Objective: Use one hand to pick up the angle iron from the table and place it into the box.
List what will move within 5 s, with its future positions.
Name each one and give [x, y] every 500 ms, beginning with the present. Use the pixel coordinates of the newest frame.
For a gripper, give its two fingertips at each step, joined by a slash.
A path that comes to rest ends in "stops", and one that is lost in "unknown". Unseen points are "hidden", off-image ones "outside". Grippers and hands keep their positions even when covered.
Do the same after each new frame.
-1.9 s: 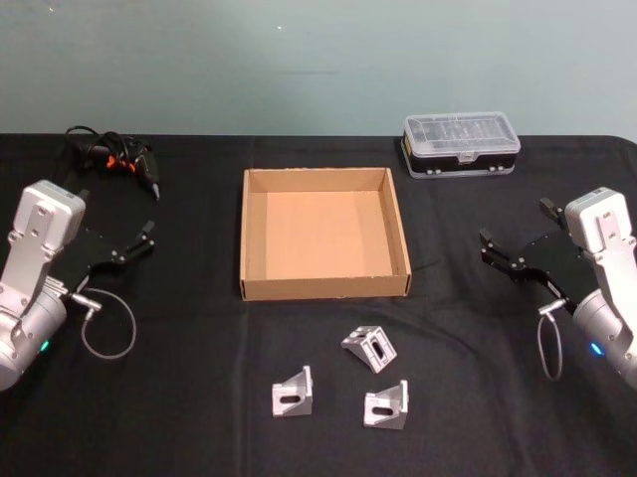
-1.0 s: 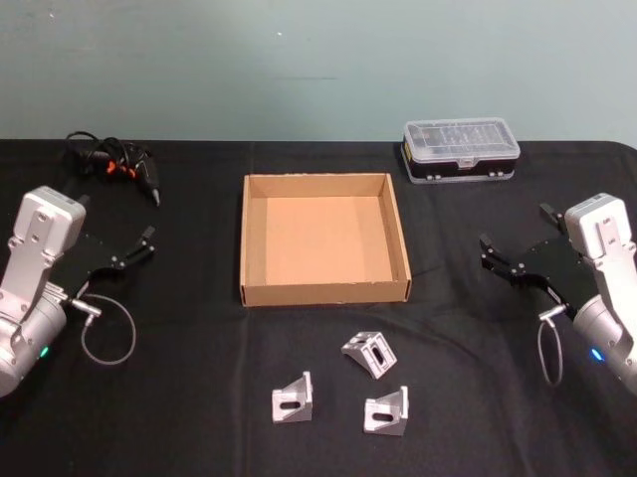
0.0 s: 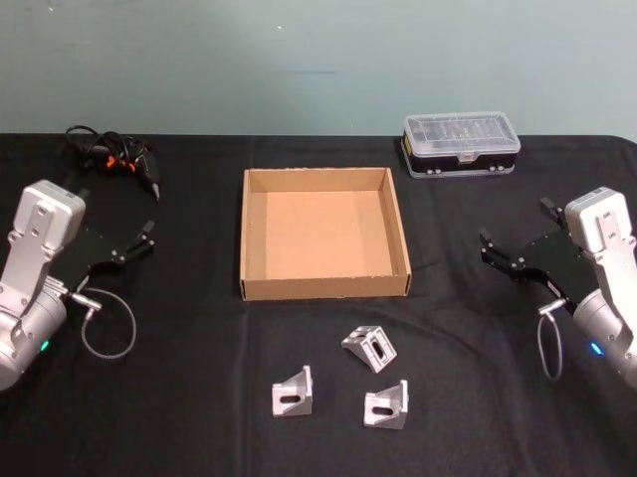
robot's right gripper: [487, 237]/[543, 207] [484, 236]/[540, 207] [482, 232]/[536, 200] [459, 283]/[500, 233] [444, 356]/[467, 294] [443, 407]/[453, 338] [433, 450]/[437, 378] [426, 449]/[432, 379] [412, 436]/[419, 370] [397, 442]/[404, 376] [388, 434]/[396, 369]

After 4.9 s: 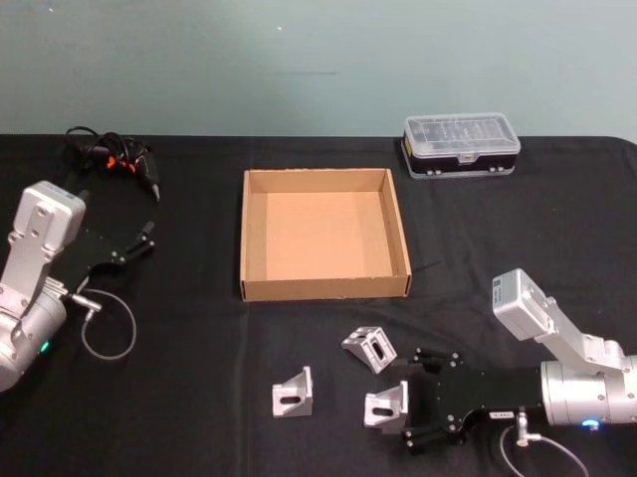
silver angle bracket: [387, 407] [387, 407] [387, 407] [387, 407] [386, 404] [401, 307] [403, 236] [384, 220] [370, 225] [368, 233] [366, 241]
robot's right gripper: [389, 435]/[397, 370] [387, 432]/[395, 367] [387, 434]/[396, 369] [387, 428]/[392, 383] [387, 417]/[390, 386] [398, 326]/[409, 297] [404, 240]/[422, 218] [377, 219]/[396, 201] [359, 225]/[378, 210] [353, 236]/[372, 221] [354, 246]/[374, 231]

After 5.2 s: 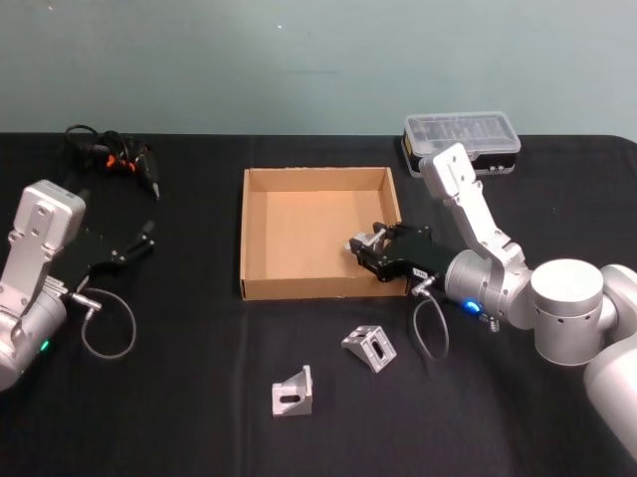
robot's right gripper: [356, 247]/[376, 233] [351, 250]/[387, 224] [365, 229]/[410, 199] [384, 261]/[429, 224] [363, 330]/[405, 290] [354, 353]/[395, 312] [351, 362]/[392, 318] [347, 361]/[388, 318] [344, 363]/[384, 320] [350, 354]/[374, 327] [353, 352]/[371, 332]

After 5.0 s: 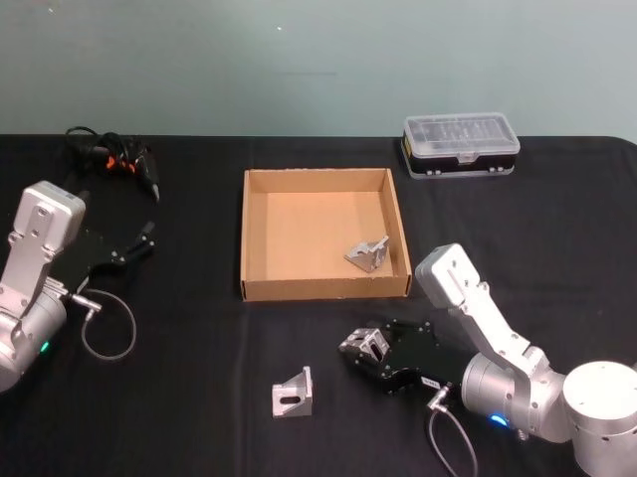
silver angle bracket: [364, 346] [371, 307] [370, 250] [354, 244] [337, 238] [325, 236] [332, 245] [332, 258] stops
robot's right gripper: [353, 352]/[371, 332] [359, 306]/[379, 286] [356, 248]/[378, 231] [330, 233]/[351, 217] [313, 234]/[333, 219] [310, 239]/[330, 224] [317, 247]/[338, 232] [311, 251]/[352, 221] [324, 245]/[368, 212] [347, 278]/[387, 235] [334, 363]/[358, 304]

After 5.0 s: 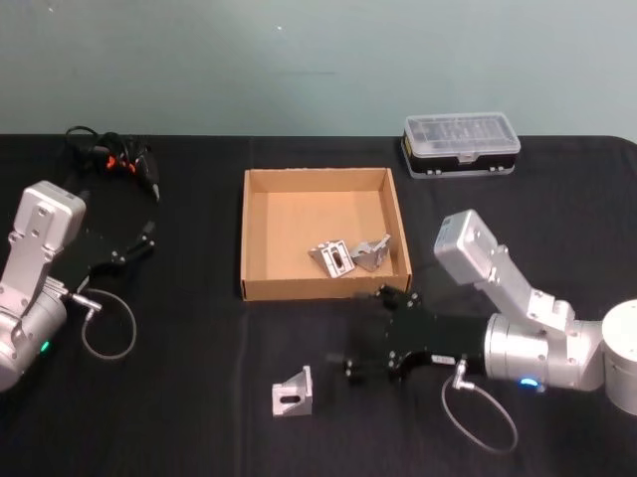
silver angle bracket: [293, 396] [293, 396] [293, 396] [293, 396] [293, 396] [293, 396] [293, 394] [296, 379] [313, 318] [330, 258] [313, 239]
robot's right gripper: [334, 363]/[358, 304] [336, 406]/[350, 341] [334, 425]/[345, 359] [314, 426]/[324, 360] [297, 423]/[308, 357] [289, 423]/[300, 357] [286, 420]/[297, 362] [287, 405]/[293, 374] [291, 362]/[300, 332] [325, 259]/[342, 235] [309, 234]/[328, 216]

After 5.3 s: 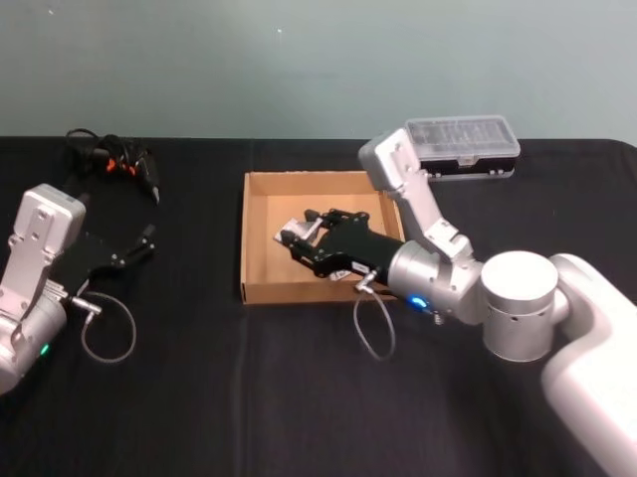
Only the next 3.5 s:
silver angle bracket: [298, 234] [291, 242] [285, 252] [281, 260] stops
robot's right gripper: [288, 234]/[308, 217] [273, 246]/[293, 229] [275, 252]/[295, 236] [268, 263]/[304, 233] [288, 233]/[334, 200] [378, 203]/[432, 174] [448, 218]/[505, 196] [448, 218]/[505, 196]

